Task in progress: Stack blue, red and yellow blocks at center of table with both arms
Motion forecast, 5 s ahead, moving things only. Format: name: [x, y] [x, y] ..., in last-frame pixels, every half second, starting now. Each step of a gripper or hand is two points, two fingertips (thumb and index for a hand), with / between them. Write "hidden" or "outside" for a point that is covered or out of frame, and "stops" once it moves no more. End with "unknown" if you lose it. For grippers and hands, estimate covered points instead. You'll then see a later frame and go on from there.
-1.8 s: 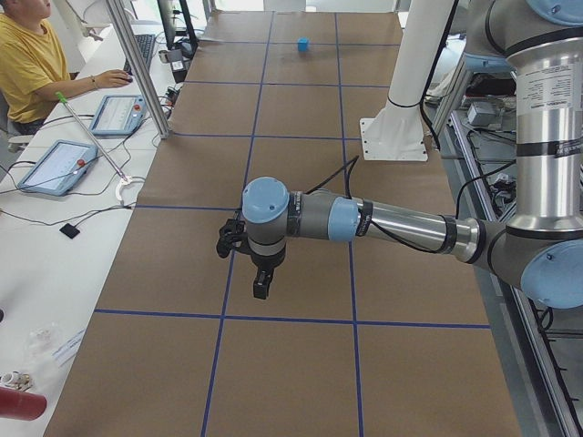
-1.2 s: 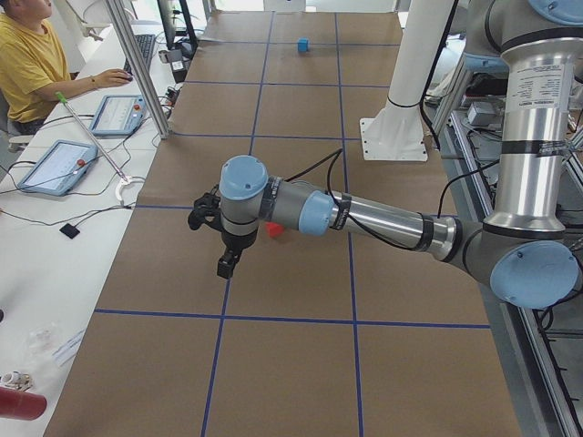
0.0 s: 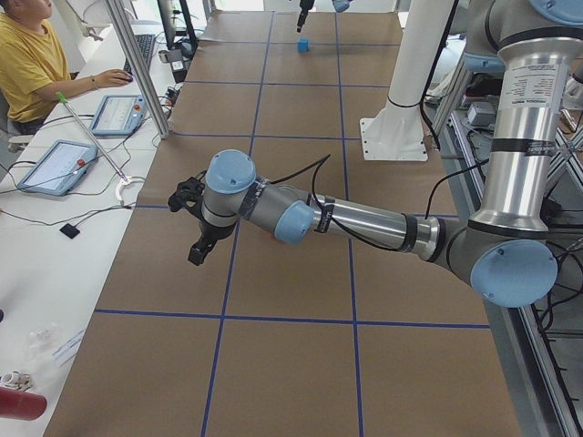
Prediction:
blue block: [302, 45] [302, 45] [302, 45] [302, 45] [298, 47] [280, 52] [271, 79] [267, 101] [272, 115] [276, 129] [277, 132]
person's right hand: [123, 83]/[132, 77] [121, 72]/[129, 66] [118, 61]/[126, 54] [123, 52]/[130, 46] [146, 50]/[154, 46] [146, 50]/[154, 46] [144, 48]/[152, 43] [140, 52]/[149, 47] [132, 67]/[141, 61] [124, 82]/[133, 75] [122, 74]/[130, 68]
robot's left gripper: [199, 260]/[221, 235] [199, 260]/[221, 235] [200, 262]/[221, 236] [201, 263]/[222, 238] [201, 263]/[222, 238] [201, 265]/[222, 239] [202, 267]/[223, 241] [202, 270]/[223, 244] stops
robot's right gripper: [299, 34]/[303, 26] [300, 41]/[305, 34] [302, 47]/[306, 39] [303, 50]/[306, 43] [300, 52]/[301, 48] [280, 58]/[279, 54] [265, 79]/[264, 75] [268, 112]/[270, 106] [273, 133]/[274, 126] [277, 137]/[278, 130] [273, 132]/[275, 121]

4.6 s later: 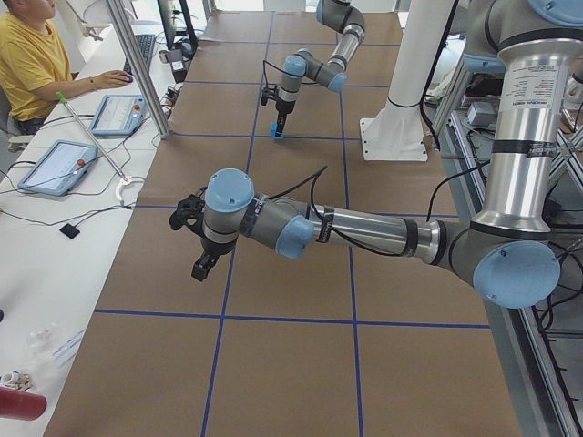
red block: hidden hidden hidden hidden [273, 226] [273, 226] [273, 226] [273, 226] [273, 226] [269, 215] [259, 190]
person's right hand: [123, 84]/[132, 77] [121, 73]/[129, 66] [121, 69]/[128, 62] [122, 78]/[131, 72] [123, 84]/[132, 77] stops
robot's left gripper: [203, 275]/[223, 248] [201, 272]/[221, 245] [204, 246]/[223, 222] [226, 205]/[241, 184] [257, 198]/[274, 180] [269, 210]/[289, 196] [264, 217]/[284, 204] [260, 221]/[281, 210] [260, 227]/[281, 216] [263, 231]/[278, 223] [257, 212]/[268, 205]
robot's right gripper: [277, 137]/[278, 130] [271, 130]/[274, 118] [253, 95]/[258, 84] [248, 54]/[249, 45] [259, 31]/[256, 22] [271, 21]/[267, 13] stops

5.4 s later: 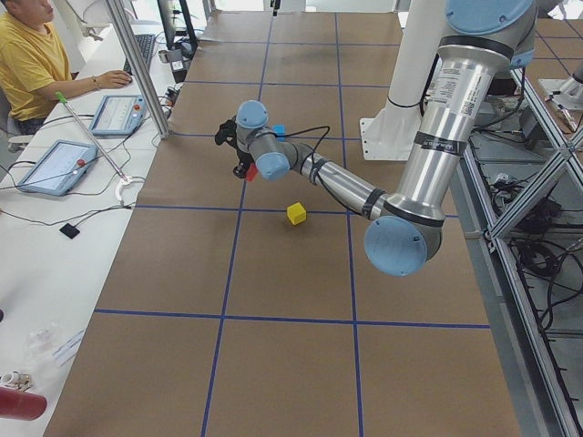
red block: [251, 170] [260, 153] [270, 135] [279, 117] [278, 119] [277, 121] stops
robot's left gripper: [243, 177]/[251, 167] [255, 139]/[258, 129] [276, 123]/[276, 115] [280, 123]/[280, 116] [279, 127]/[279, 119] [278, 128]/[278, 120] [276, 129]/[276, 121] [275, 130]/[276, 122] [276, 131]/[277, 123] [276, 131]/[277, 123] [277, 129]/[278, 119]
robot's right gripper: [275, 18]/[273, 10] [284, 13]/[284, 5] stops

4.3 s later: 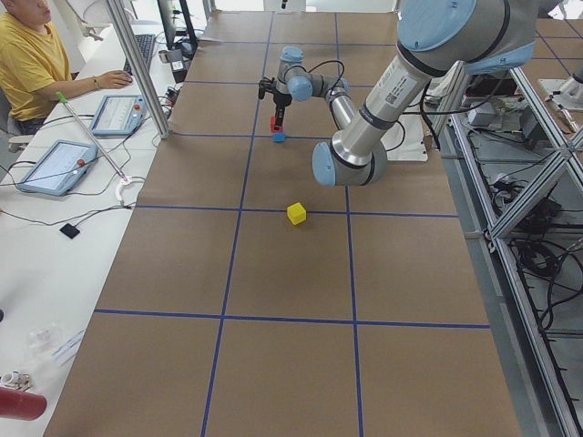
yellow block: [296, 214] [296, 214] [296, 214] [296, 214] [296, 214] [296, 214] [296, 214] [296, 208] [296, 201] [294, 183] [289, 151]
robot's left gripper: [276, 131]/[277, 123] [277, 131]/[278, 122] [276, 124]/[279, 110] [261, 147]/[273, 134] [266, 194]/[285, 182] [276, 218]/[295, 205] [282, 215]/[301, 201] [287, 217]/[304, 204] [290, 213]/[301, 205] [282, 181]/[290, 171] [272, 136]/[277, 126]

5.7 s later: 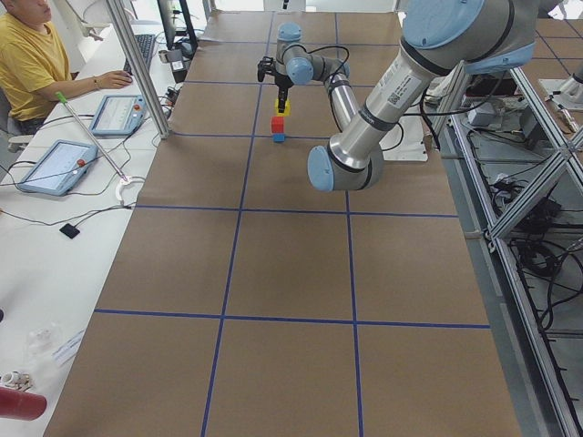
person's right hand: [123, 84]/[132, 77] [123, 84]/[132, 77] [123, 84]/[132, 77] [123, 84]/[132, 77] [123, 84]/[132, 77] [123, 84]/[132, 77] [123, 84]/[132, 77] [119, 80]/[127, 74] [109, 68]/[114, 63] [52, 22]/[54, 14] [42, 15]/[44, 6]
robot's left gripper: [281, 113]/[282, 105] [281, 116]/[282, 107] [279, 118]/[280, 110] [277, 120]/[278, 112] [276, 120]/[277, 112] [276, 120]/[277, 112] [274, 121]/[276, 108] [268, 113]/[273, 100] [230, 148]/[245, 134] [199, 246]/[223, 224] [240, 319]/[255, 287]

